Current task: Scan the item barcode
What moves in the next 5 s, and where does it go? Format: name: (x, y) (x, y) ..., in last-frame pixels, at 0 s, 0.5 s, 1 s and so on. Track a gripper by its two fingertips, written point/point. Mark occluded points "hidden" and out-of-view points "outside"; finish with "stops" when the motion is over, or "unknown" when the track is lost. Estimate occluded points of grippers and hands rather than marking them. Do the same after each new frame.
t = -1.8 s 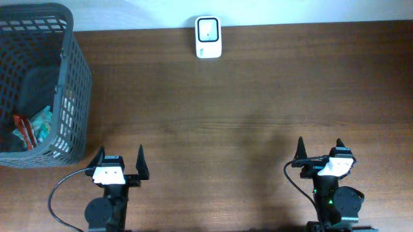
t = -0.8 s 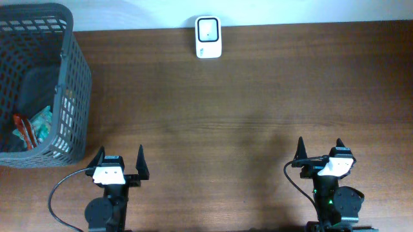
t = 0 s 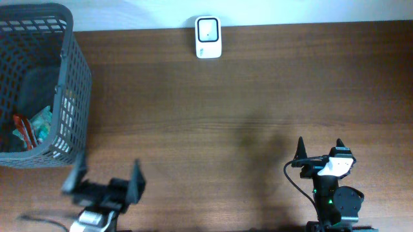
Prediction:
white tube with gold cap: hidden hidden hidden hidden hidden (35, 74) (74, 29) (173, 59) (196, 84) (216, 102) (222, 96)
robot's left gripper: (80, 149)/(130, 158) outside outside/(15, 75) (35, 109)/(59, 104) (59, 120)/(70, 119) outside outside (194, 52)/(195, 52) (210, 100)/(211, 100) (198, 87)/(221, 87) outside

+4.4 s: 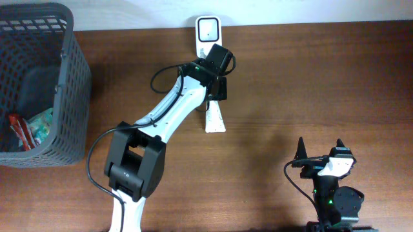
white tube with gold cap: (215, 103) (221, 97) (225, 93) stops
red snack bar: (21, 132) hidden hidden (21, 132) (22, 132) (18, 116) (39, 42) (99, 8) (141, 38) (199, 85) (197, 93)
robot's left gripper: (206, 91)/(216, 91) outside (7, 101)/(35, 81) outside/(27, 118) (9, 147)/(30, 137) (27, 139)/(27, 139) outside outside (154, 25)/(154, 25) (198, 93)/(198, 93) (137, 6)/outside

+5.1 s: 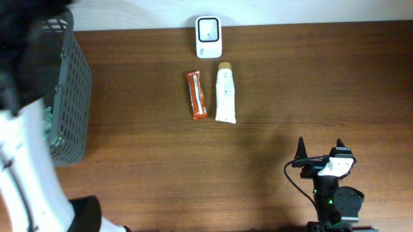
teal pouch: (34, 126) (34, 126) (34, 126) (31, 99) (79, 44) (146, 37) (163, 78) (172, 101) stops
small green and white tissue pack: (48, 140) (48, 140) hidden hidden (50, 140) (50, 140) hidden (50, 140) (50, 140) (51, 141) (110, 79)
robot's left gripper: outside (11, 102)/(31, 78) (32, 129)/(39, 106) (35, 126)/(35, 126) (20, 14)/(21, 13) (161, 61)/(162, 62) (158, 87)/(185, 89) outside (36, 135)/(47, 109) (52, 146)/(52, 146) outside

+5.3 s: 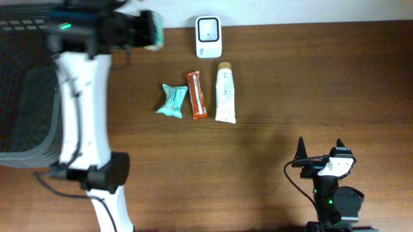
white tube with gold cap: (225, 93) (225, 93) (225, 93) (225, 93) (225, 93) (225, 93) (237, 93) (268, 99) (265, 102) (259, 104) (225, 55)
small green and white tissue pack: (154, 32) (199, 90) (206, 103) stops
robot's left gripper: (155, 32)/(156, 31) (196, 75)/(219, 76) outside/(31, 5) outside stops
robot's right gripper: (302, 138)/(336, 140) (302, 138)/(336, 140) (302, 138)/(336, 140) (292, 141)/(323, 128) (283, 72)/(310, 67) (217, 89)/(233, 94) (235, 93)/(236, 93) (262, 102)/(267, 100) (270, 66)/(295, 66) (249, 103)/(266, 103) (232, 43)/(232, 43)

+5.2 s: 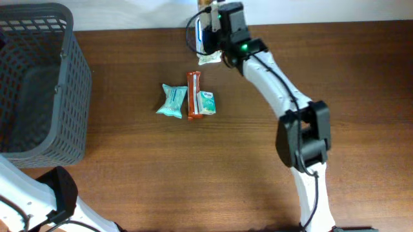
white tube with gold cap: (208, 30) (269, 61) (345, 91) hidden (405, 116) stops
small green and white tissue pack: (206, 103) (206, 103) (206, 103) (206, 103) (206, 103) (213, 103) (216, 103) (218, 104) (219, 107) (219, 108) (227, 99)
robot's right gripper: (205, 29)/(205, 29) (319, 29)/(319, 29) outside (335, 48)/(352, 68) (194, 97)/(213, 93) (204, 102)/(204, 102) (206, 99)/(219, 95) (211, 102)/(211, 102) (224, 105)/(227, 107) (219, 103)/(238, 101) (221, 106)/(222, 106)

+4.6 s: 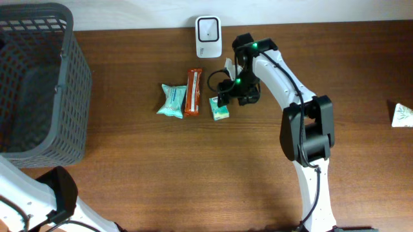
red snack bar: (193, 92) (193, 92) (193, 92) (193, 92) (193, 92) (193, 92) (193, 92) (193, 92) (193, 92) (213, 88) (241, 98)
small green and white tissue pack: (219, 108) (229, 97) hidden hidden (393, 94) stops
robot's right gripper: (217, 105)/(236, 103) (232, 91)/(232, 91) (218, 9)/(218, 9) (358, 55)/(359, 55) (388, 87)/(409, 96) (244, 60)/(273, 67) (228, 60)/(258, 65) (194, 70)/(218, 70) (189, 87)/(205, 89) (200, 93)/(200, 93) (250, 97)/(253, 96)

